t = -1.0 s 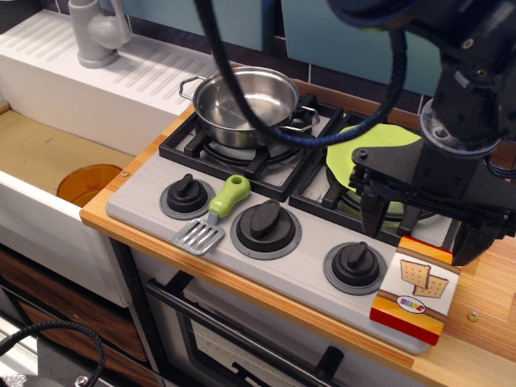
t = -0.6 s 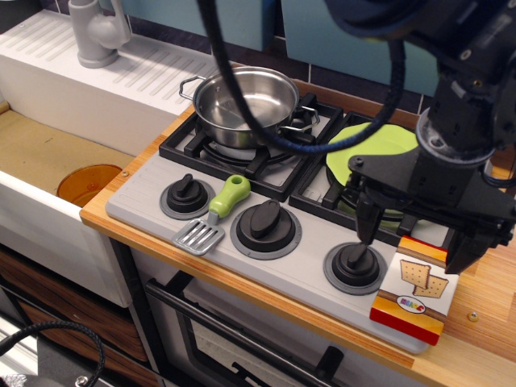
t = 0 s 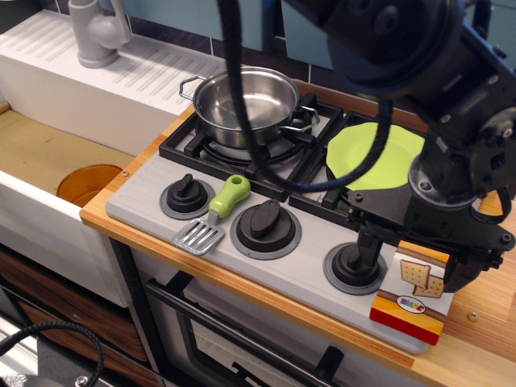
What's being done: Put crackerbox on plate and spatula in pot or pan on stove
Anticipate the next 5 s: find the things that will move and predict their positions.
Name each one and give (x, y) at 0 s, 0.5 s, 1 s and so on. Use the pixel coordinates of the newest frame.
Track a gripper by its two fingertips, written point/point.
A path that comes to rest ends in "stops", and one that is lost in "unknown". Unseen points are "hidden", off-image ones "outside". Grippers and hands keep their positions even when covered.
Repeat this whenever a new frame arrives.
cracker box: (415, 290) (435, 303) (448, 307) (457, 303) (460, 277) (433, 175) (401, 140) (392, 136) (399, 138) stops
black robot gripper: (366, 264)/(448, 292) (384, 283)/(464, 309) (410, 294)/(472, 313) (433, 295)/(478, 308) (431, 269)/(482, 282) (409, 178)/(454, 191) (385, 143)/(420, 153) (372, 139)/(412, 151) (363, 141)/(431, 161) (374, 128)/(442, 150) (363, 97)/(441, 119)

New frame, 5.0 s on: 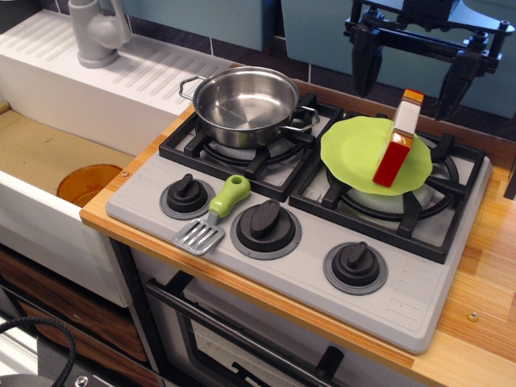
gray spatula with green handle: (214, 215) (214, 215) (214, 215) (214, 215) (214, 215) (214, 215) (213, 215) (213, 212) (215, 193) (215, 113) (225, 101)
black robot gripper: (363, 97)/(441, 119) (343, 98)/(421, 122) (252, 120)/(327, 146) (214, 146)/(284, 169) (204, 163)/(269, 185) (197, 178)/(257, 200) (201, 188)/(255, 206) (207, 190)/(250, 202) (217, 175)/(248, 185) (215, 95)/(248, 105) (219, 75)/(261, 88)

